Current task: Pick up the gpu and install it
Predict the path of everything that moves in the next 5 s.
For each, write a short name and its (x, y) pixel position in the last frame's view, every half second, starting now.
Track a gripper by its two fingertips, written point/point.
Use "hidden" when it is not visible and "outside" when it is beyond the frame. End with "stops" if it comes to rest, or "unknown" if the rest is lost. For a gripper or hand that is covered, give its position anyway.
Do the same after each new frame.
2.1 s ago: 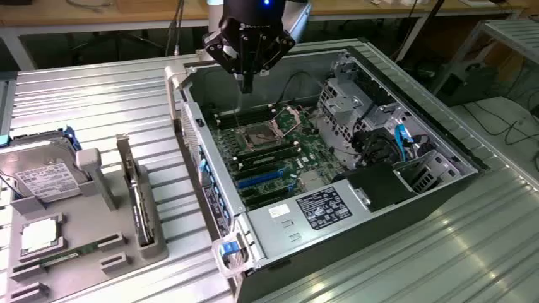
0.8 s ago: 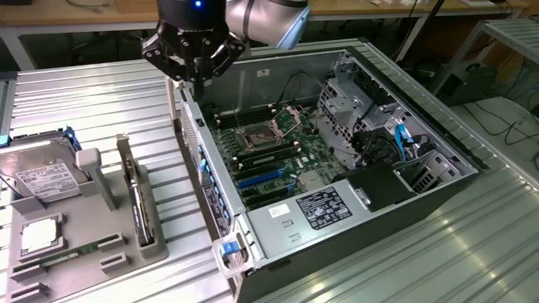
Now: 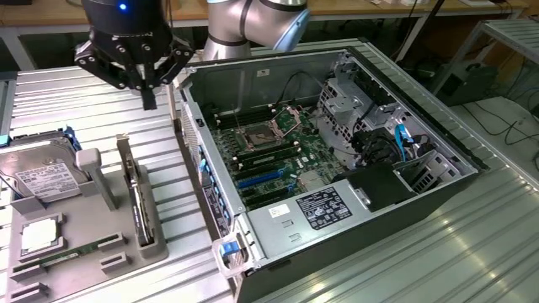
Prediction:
gripper: (155, 105)/(155, 105) (122, 111)/(122, 111) (114, 113)/(113, 113) (114, 113)/(113, 113) (115, 112)/(112, 113) (127, 110)/(99, 114) (133, 109)/(92, 114) (138, 119)/(90, 125) (140, 132)/(92, 140) (141, 140)/(94, 151) (143, 148)/(98, 160)

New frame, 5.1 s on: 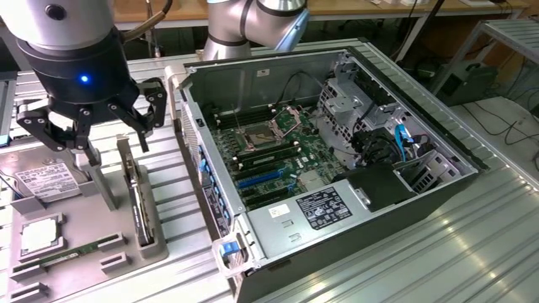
gripper: (143, 148)/(98, 161) (144, 152)/(100, 164) (146, 158)/(104, 170) (148, 163)/(106, 174) (149, 167)/(108, 179) (150, 171)/(110, 183) (151, 175)/(112, 187) (153, 180)/(114, 191) (154, 184)/(116, 195) (155, 188)/(118, 199) (156, 191)/(120, 202)

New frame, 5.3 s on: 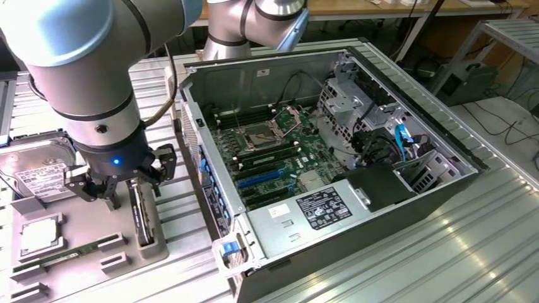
gripper: (157, 193)/(120, 204) (157, 195)/(121, 206) (158, 197)/(122, 207) (158, 197)/(122, 207) (153, 199)/(128, 206) (152, 201)/(129, 207) (152, 202)/(129, 209) (150, 203)/(132, 208) stops

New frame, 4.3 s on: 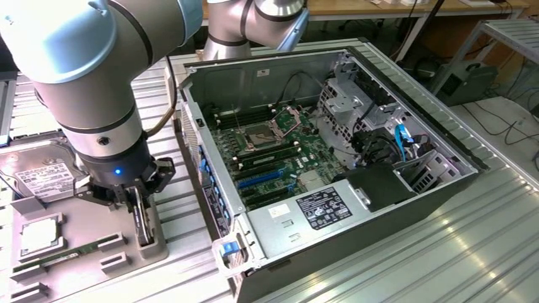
graphics card: (136, 197) (136, 197) (136, 197) (132, 189) (128, 181) (123, 172) (119, 164) (113, 152) (108, 139) (103, 126) (118, 121)
gripper: (147, 204)/(135, 207) (147, 204)/(135, 207) (147, 204)/(135, 207) (143, 193)/(130, 197) (138, 182)/(125, 185) (134, 171)/(120, 175) (131, 161)/(116, 164) (127, 150)/(111, 153) (122, 137)/(105, 141) (116, 122)/(98, 125) (118, 117)/(101, 120)

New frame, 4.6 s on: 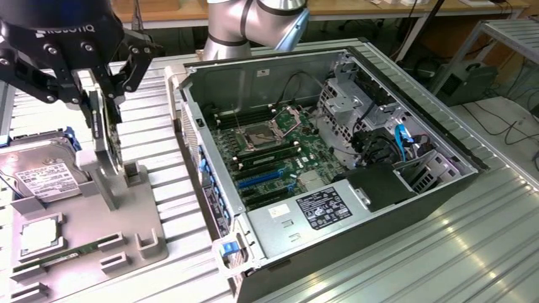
graphics card: (102, 124) (122, 120) (141, 116) (161, 112) (181, 109) (198, 106) (216, 103) (233, 101) (251, 98) (263, 97) (278, 94)
gripper: (115, 119)/(97, 122) (124, 116)/(107, 119) (147, 113)/(130, 115) (167, 109)/(151, 112) (188, 106)/(173, 108) (206, 103)/(192, 105) (224, 100)/(211, 102) (242, 97)/(230, 99) (251, 96)/(239, 98) (267, 94)/(255, 95) (281, 91)/(269, 93)

